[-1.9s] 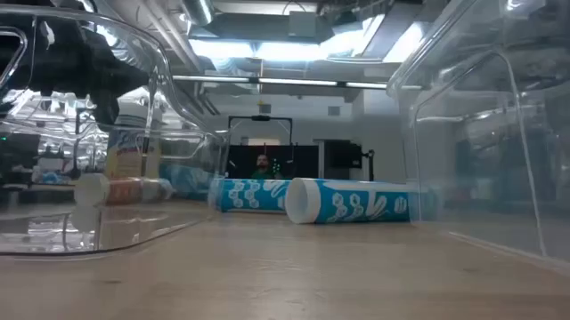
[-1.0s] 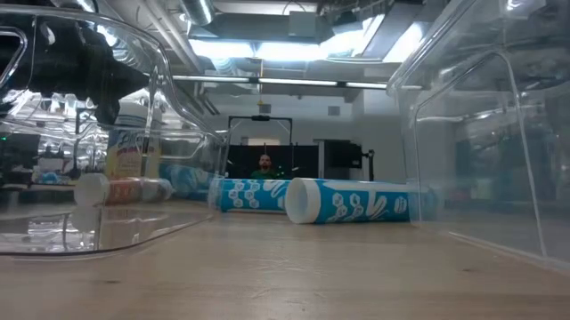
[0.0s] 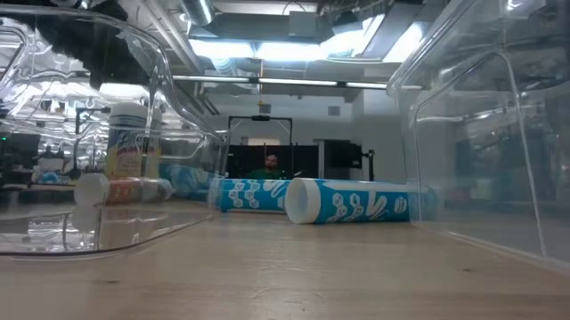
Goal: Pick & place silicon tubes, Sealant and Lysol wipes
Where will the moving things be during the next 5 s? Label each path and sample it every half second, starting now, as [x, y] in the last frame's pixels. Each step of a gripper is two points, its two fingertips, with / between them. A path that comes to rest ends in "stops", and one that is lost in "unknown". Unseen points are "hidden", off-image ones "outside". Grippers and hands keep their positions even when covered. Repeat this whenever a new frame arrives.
robot's left gripper: [159, 84]/[160, 83] [169, 83]/[172, 81] [150, 114]/[163, 109] [149, 132]/[170, 125] [143, 139]/[167, 136] [135, 144]/[158, 144] [126, 146]/[154, 146] [110, 161]/[140, 167] [112, 182]/[144, 187] [107, 192]/[138, 199] [111, 197]/[138, 204]

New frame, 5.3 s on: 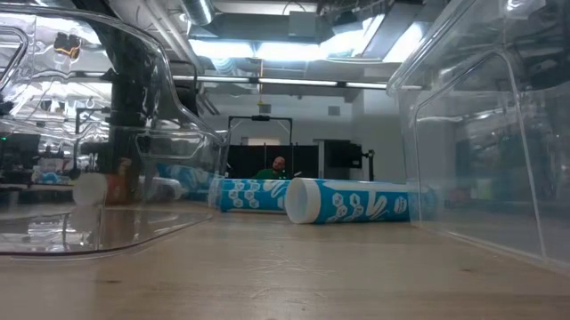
orange and white sealant tube: [124, 188] [126, 187] [135, 178] [155, 157] [190, 122] [224, 83] [228, 53] [212, 30] [196, 6] hidden hidden
robot's left gripper: [117, 199]/[135, 203] [120, 197]/[136, 201] [133, 187]/[149, 189] [160, 167]/[176, 165] [193, 136]/[208, 129] [235, 92]/[244, 79] [253, 58]/[258, 38] [258, 34]/[262, 8] outside outside outside

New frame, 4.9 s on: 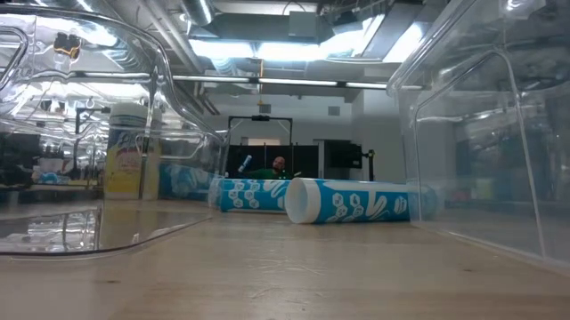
orange and white sealant tube: hidden hidden [107, 3] [130, 36] [126, 91] [125, 117] [139, 134] [153, 151] [167, 168] [169, 170] [177, 173]
small clear plastic bin: [100, 137] [100, 137] [100, 137] [100, 137] [100, 137] [100, 137] [103, 139] [107, 142] [110, 144] [114, 142] [117, 144]
robot's left gripper: outside outside outside [178, 55]/[190, 17] [175, 110]/[192, 73] [176, 143]/[198, 105] [178, 168]/[204, 134] [176, 173]/[206, 136] [175, 166]/[207, 123] [176, 162]/[211, 110] [187, 140]/[217, 85]

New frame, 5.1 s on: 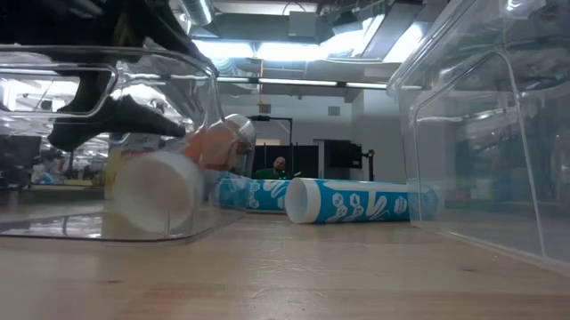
orange and white sealant tube: [179, 174] [166, 175] stops
robot's left gripper: [189, 132]/[218, 78] [194, 107]/[220, 53] [209, 65]/[227, 17] [227, 58]/[238, 13] [252, 61]/[262, 26] [254, 70]/[269, 55] [273, 87]/[289, 75] [299, 103]/[310, 95] [300, 145]/[306, 142] [289, 164]/[289, 164] [287, 176]/[287, 178]

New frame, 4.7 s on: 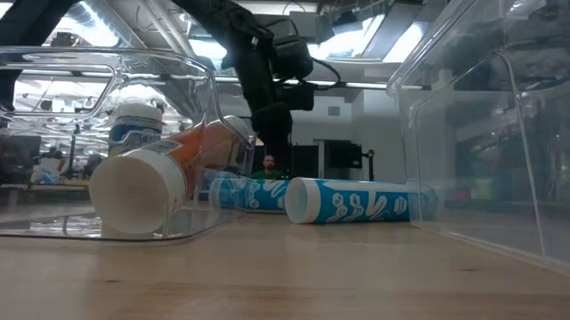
blue and white silicone tube: hidden hidden hidden hidden hidden hidden hidden hidden [295, 184] [300, 170] [304, 151]
robot's left gripper: [289, 169]/[289, 170] [286, 181]/[285, 183] [284, 182]/[284, 185] [281, 199]/[280, 202] [276, 207]/[277, 211] [276, 213]/[275, 216] [275, 213]/[275, 216] [274, 208]/[275, 210] [276, 200]/[278, 201] [283, 181]/[287, 181] [290, 164]/[296, 162]

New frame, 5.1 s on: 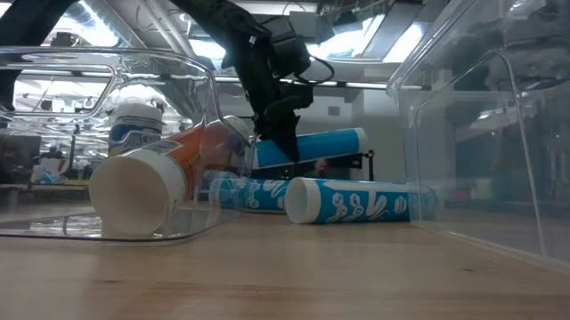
blue and white silicone tube: [305, 148] [309, 126] [318, 93] [329, 59] [340, 34] [351, 10] hidden hidden hidden hidden hidden
robot's left gripper: [291, 162]/[296, 161] [294, 145]/[302, 144] [311, 106]/[321, 101] [328, 76]/[340, 66] [345, 55]/[357, 41] [375, 11]/outside outside outside outside outside outside

